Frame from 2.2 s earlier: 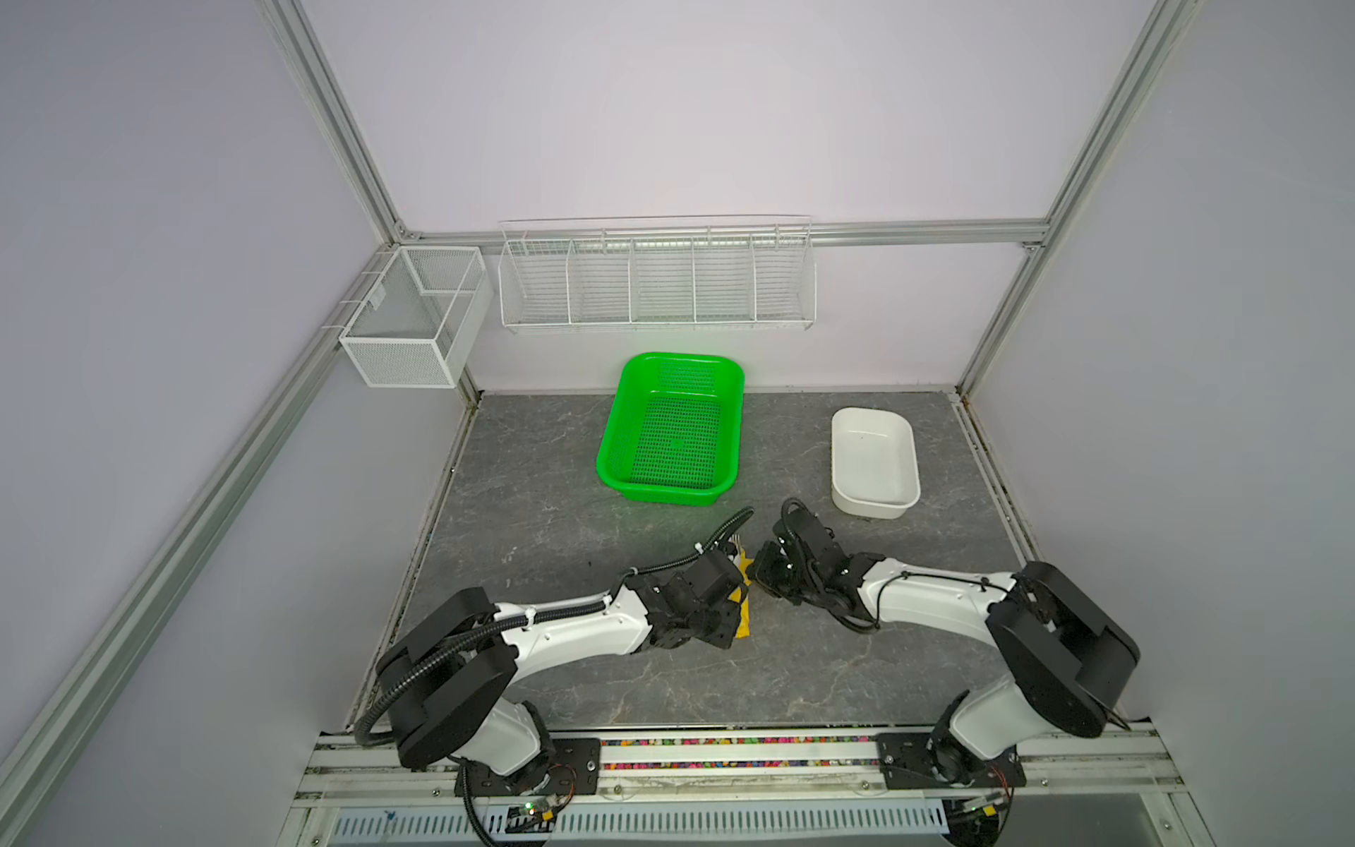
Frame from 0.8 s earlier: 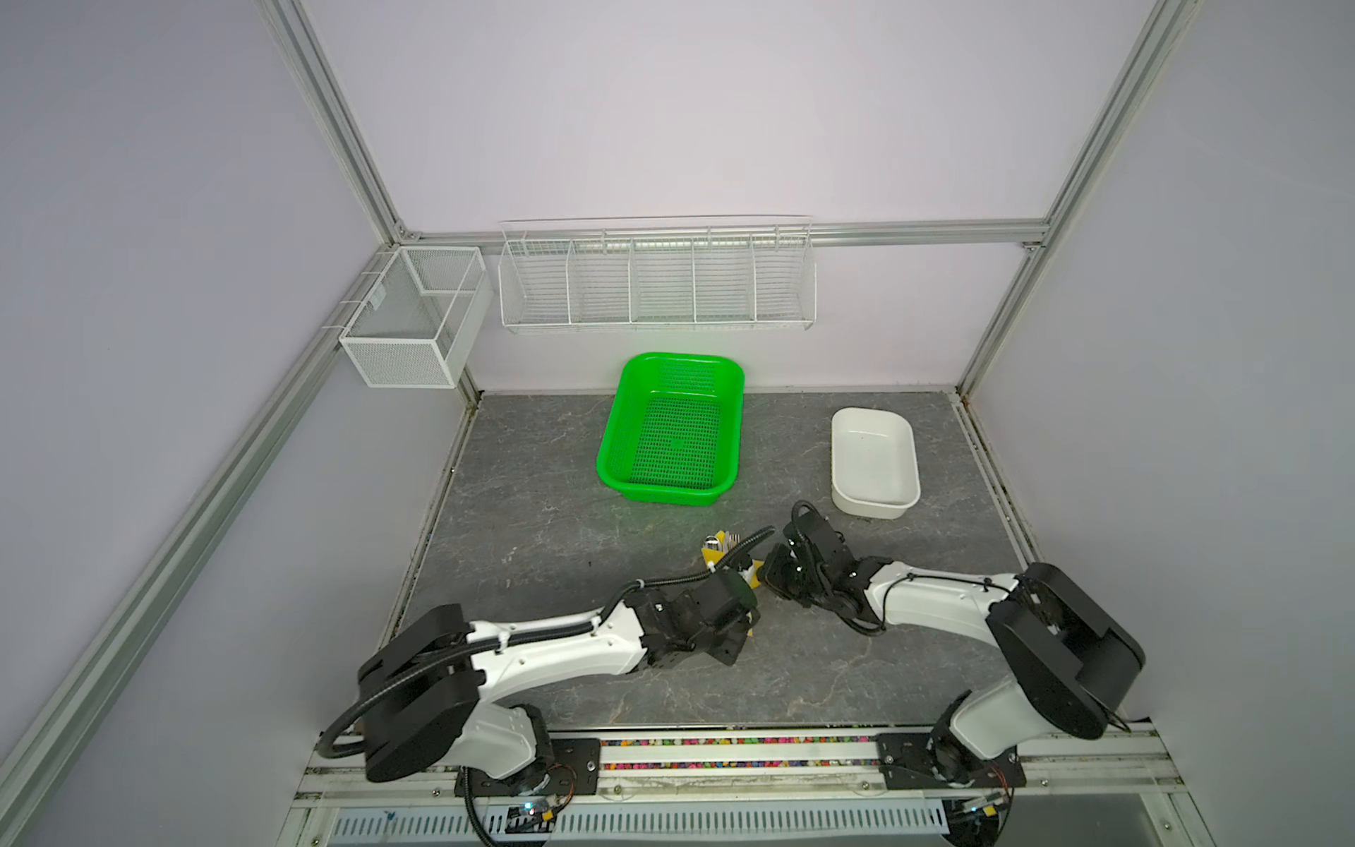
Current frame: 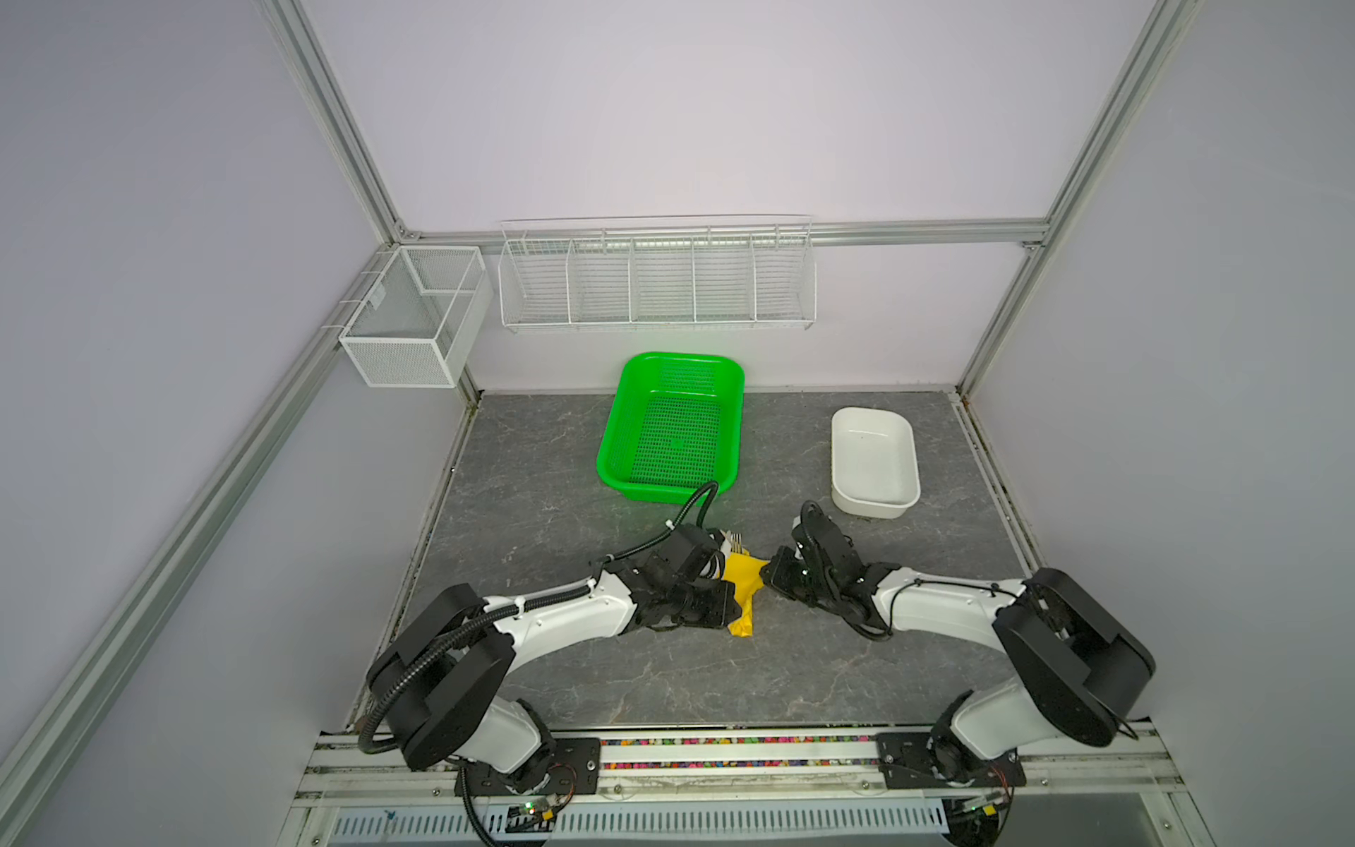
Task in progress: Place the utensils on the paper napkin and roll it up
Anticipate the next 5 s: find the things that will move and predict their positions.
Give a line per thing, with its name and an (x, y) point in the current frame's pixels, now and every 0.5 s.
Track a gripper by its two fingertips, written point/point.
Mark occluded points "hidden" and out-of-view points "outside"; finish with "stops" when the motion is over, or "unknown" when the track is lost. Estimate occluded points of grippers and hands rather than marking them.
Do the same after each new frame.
robot's left gripper: (736, 613)/(740, 614) (740, 624)/(745, 624) (737, 632)/(744, 632) (705, 580)/(732, 575) (708, 600)/(735, 590) (719, 598)/(739, 590) stops

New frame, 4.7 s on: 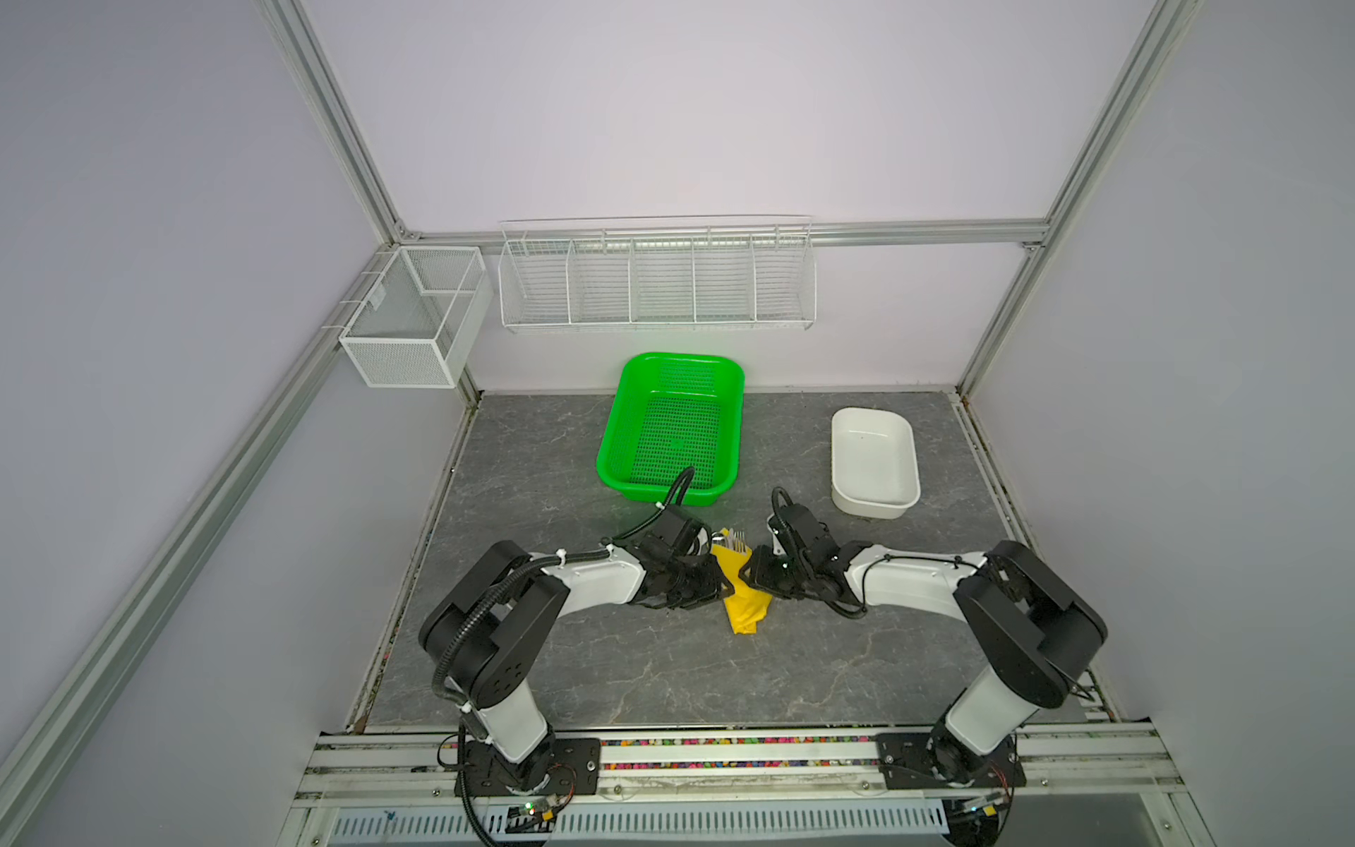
yellow paper napkin: (741, 584) (739, 584) (738, 583) (737, 581) (735, 584) (735, 583) (735, 574) (737, 557) (735, 541) (734, 530) (733, 527)
metal fork: (739, 574) (737, 574) (736, 573) (735, 572) (736, 575) (738, 573) (739, 565) (741, 548) (741, 533) (740, 522) (739, 521)
metal spoon: (733, 578) (730, 576) (729, 575) (729, 574) (728, 577) (730, 576) (730, 569) (733, 553) (729, 537) (726, 526) (726, 525)
robot's left gripper: (718, 597)/(733, 592) (724, 595)/(732, 592) (724, 595)/(731, 592) (722, 594)/(730, 591) (696, 601)/(710, 595) (684, 592)/(704, 581) (692, 582)/(714, 568) (699, 564)/(720, 544) (719, 526)/(729, 507) (729, 515)/(732, 501) (731, 511)/(733, 502)
robot's right gripper: (740, 574)/(755, 580) (737, 573)/(750, 578) (734, 573)/(743, 575) (728, 574)/(736, 575) (734, 578)/(737, 578) (736, 572)/(737, 573) (734, 565)/(736, 566) (737, 546)/(738, 546) (736, 520)/(737, 521) stops

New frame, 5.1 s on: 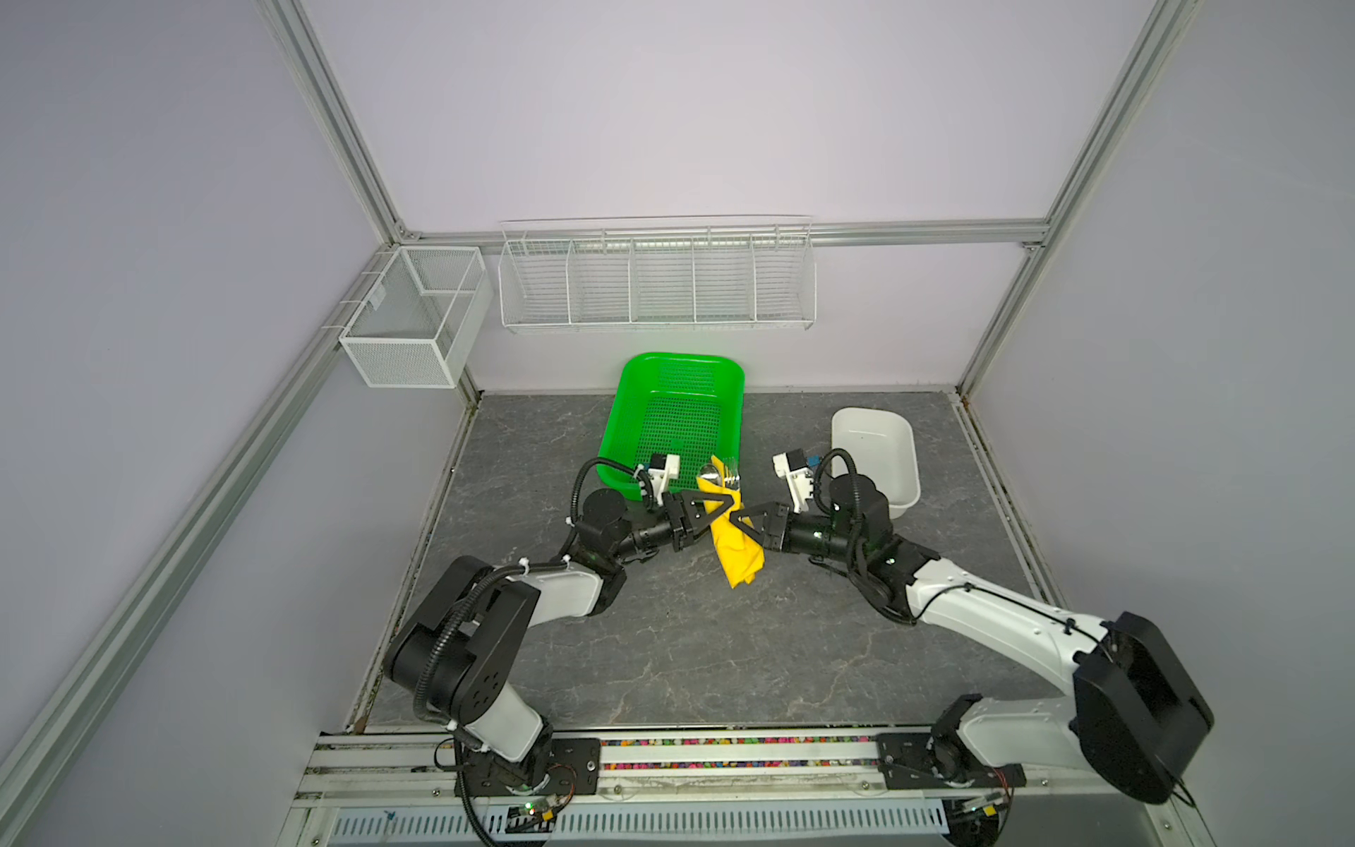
yellow paper napkin: (733, 527) (730, 523) (730, 521) (732, 519) (731, 515) (731, 511) (732, 509) (732, 507) (733, 506) stops
metal spoon: (726, 525) (724, 519) (724, 517) (724, 515) (724, 512) (724, 509) (723, 507) (722, 505) (722, 503) stops
robot's left gripper: (731, 510)/(732, 502) (727, 502)/(728, 499) (727, 500)/(728, 498) (728, 497)/(729, 495) (727, 496)/(728, 493) (727, 491)/(727, 490) (728, 487)/(728, 485) (726, 485)/(726, 484) (725, 488)/(725, 487) (724, 482)/(724, 480) (725, 473)/(725, 472)
robot's right gripper: (730, 516)/(732, 516) (731, 510)/(738, 511) (762, 497)/(780, 500) (742, 500)/(749, 502) (748, 498)/(749, 498) (757, 499)/(757, 499) (760, 503)/(762, 503) (756, 508)/(769, 512) (767, 492)/(788, 495) (733, 504)/(748, 510) (724, 498)/(733, 505)

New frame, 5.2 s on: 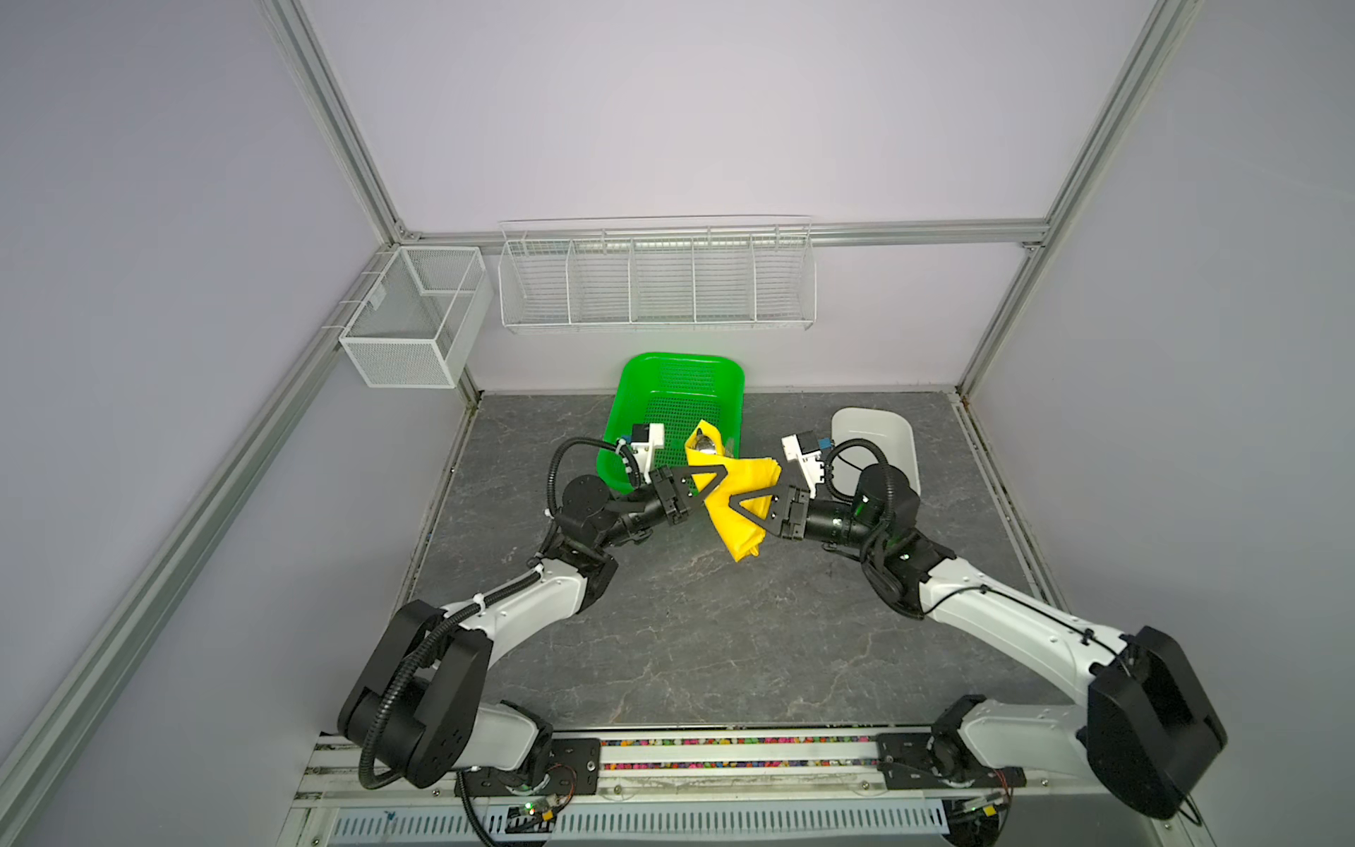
robot's right gripper: (729, 501)/(735, 505) (723, 510)/(732, 515) (725, 512)/(730, 515) (727, 510)/(728, 510) (727, 509)/(727, 509) (724, 504)/(724, 504) (720, 505)/(720, 505) (720, 506)/(722, 506) (747, 492)/(755, 493) (747, 481)/(754, 482) (737, 478)/(741, 479)

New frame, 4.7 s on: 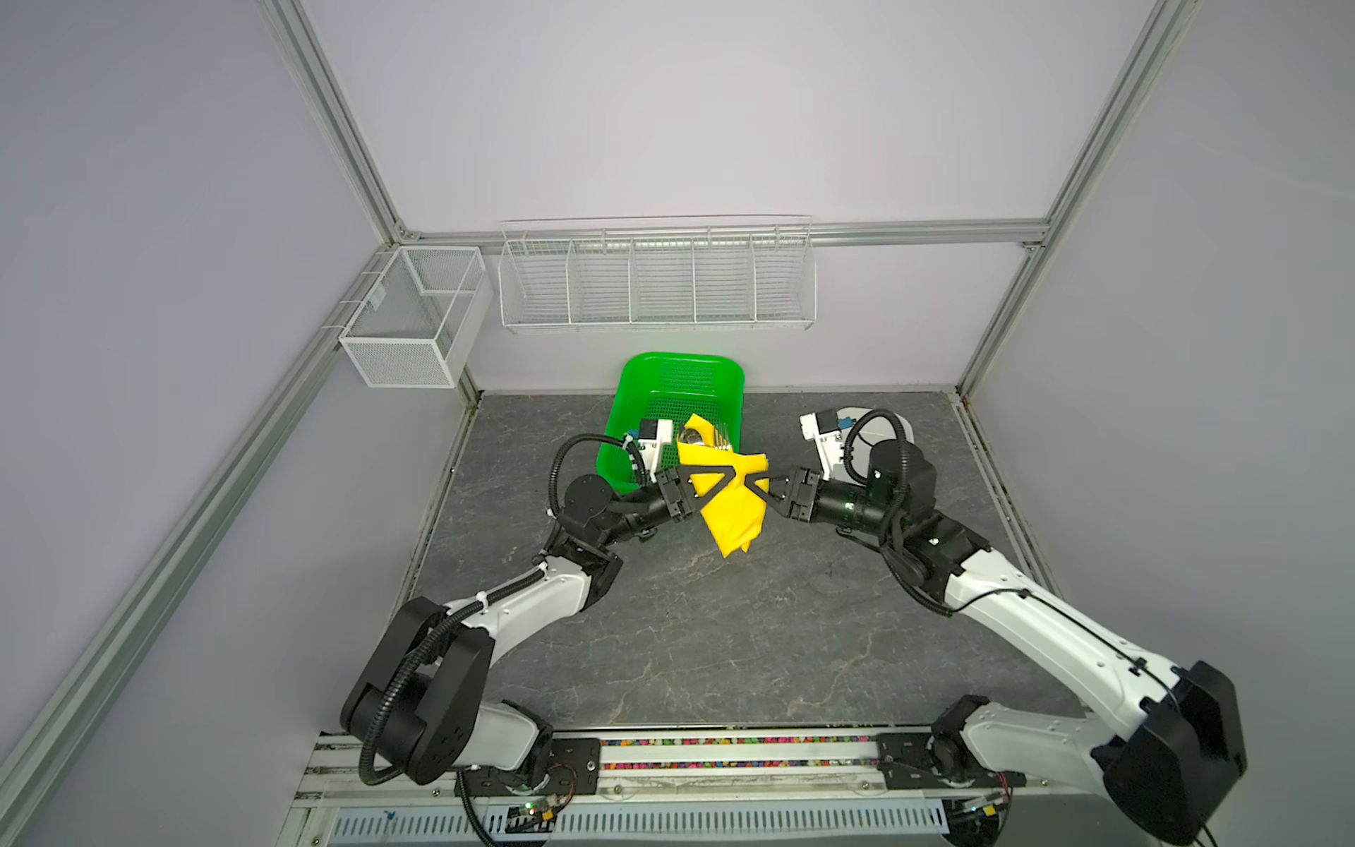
robot's right gripper: (745, 480)/(754, 481) (738, 476)/(739, 477) (740, 470)/(741, 470) (745, 471)/(746, 472) (747, 472)/(748, 472) (747, 473)/(748, 473) (749, 474)/(750, 475) (746, 476)/(755, 479) (769, 468)/(790, 463) (723, 496)/(750, 486) (715, 500)/(742, 488)

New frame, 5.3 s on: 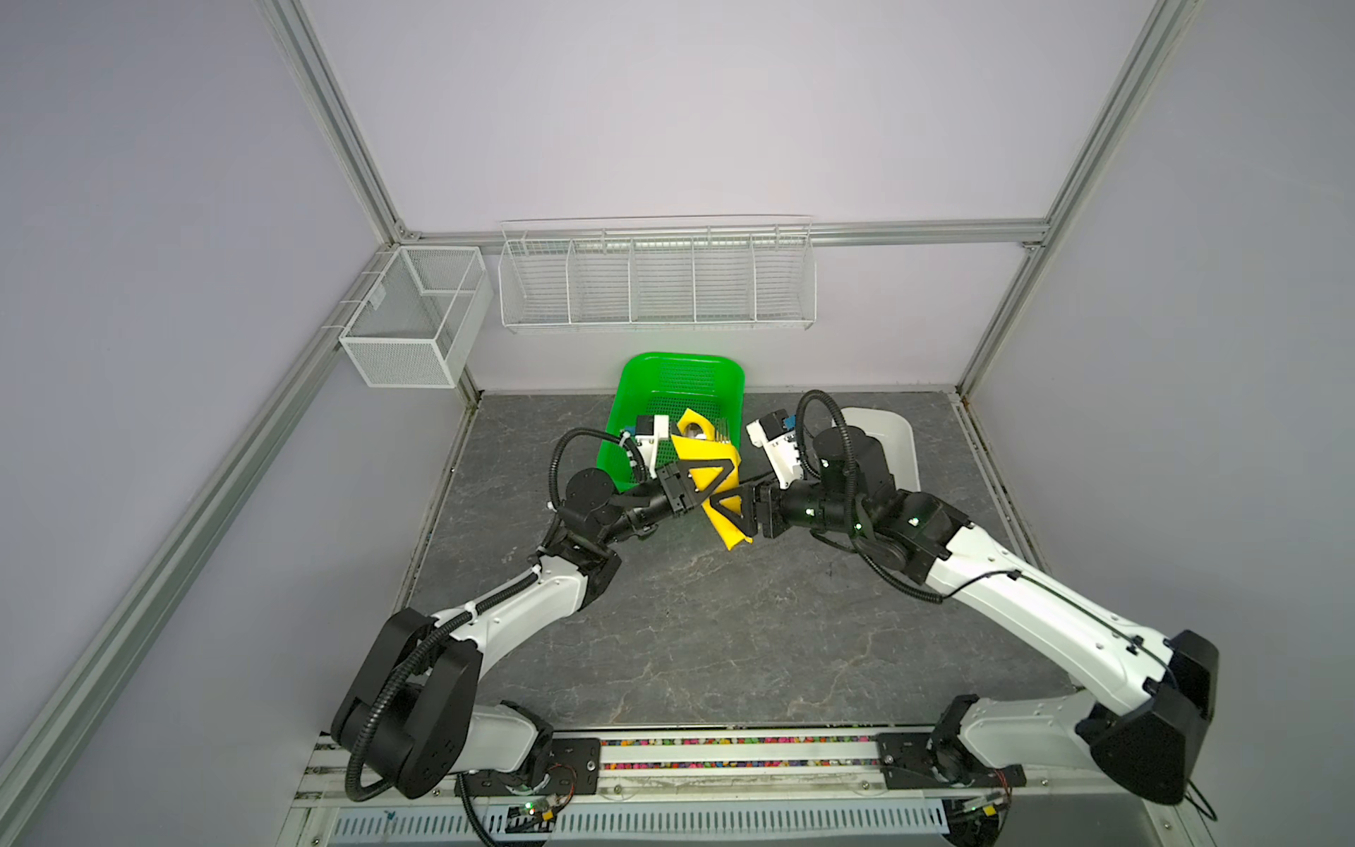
robot's right gripper: (711, 501)/(736, 488) (710, 502)/(731, 492) (710, 500)/(719, 494) (731, 499)/(756, 489) (738, 499)/(764, 480) (719, 506)/(743, 487) (711, 508)/(735, 490) (710, 505)/(736, 486) (706, 505)/(727, 487) stops

